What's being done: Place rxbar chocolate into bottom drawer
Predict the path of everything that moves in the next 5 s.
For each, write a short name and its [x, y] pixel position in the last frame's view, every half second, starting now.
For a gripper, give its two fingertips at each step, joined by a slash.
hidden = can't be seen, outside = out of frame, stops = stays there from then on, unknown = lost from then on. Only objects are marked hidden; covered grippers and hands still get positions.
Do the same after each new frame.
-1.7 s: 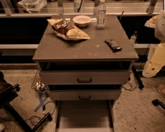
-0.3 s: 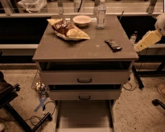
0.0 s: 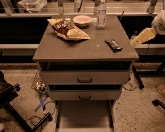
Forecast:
dark chocolate RXBAR: [113, 46] [113, 46] [113, 46] [113, 46] [113, 46] [113, 46] [113, 45] [114, 45] [115, 45] [119, 42] [126, 38]
robot gripper with yellow fingers: [132, 45]/[133, 42] [129, 44]/[131, 41] [124, 44]/[126, 41] [116, 45]/[118, 42] [108, 45]/[111, 43] [105, 48]/[112, 43] [107, 48]/[116, 43] [109, 47]/[117, 44] [112, 46]/[117, 43] [115, 43]/[120, 41] [122, 38]/[127, 36]

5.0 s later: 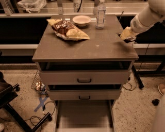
dark chocolate RXBAR: [126, 38] [138, 45] [146, 61] [146, 76] [137, 82] [125, 93] [113, 105] [104, 113] [100, 114] [100, 112] [99, 109]
robot gripper with yellow fingers: [122, 38]/[127, 36] [133, 47]/[138, 43] [140, 63]/[145, 58] [141, 78]/[146, 72] [135, 84]/[139, 78] [122, 95]/[127, 89] [110, 107]/[115, 100] [101, 116]/[106, 108] [98, 117]/[103, 110] [97, 115]/[102, 108] [97, 111]/[102, 105]

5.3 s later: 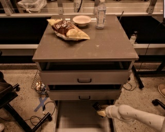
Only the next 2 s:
dark chocolate RXBAR: [100, 110] [98, 113] [96, 115] [94, 115] [93, 115]
robot gripper with yellow fingers: [97, 112]/[102, 106] [97, 116]/[101, 110] [94, 117]/[98, 112] [92, 118]/[96, 113] [92, 118]/[96, 113]

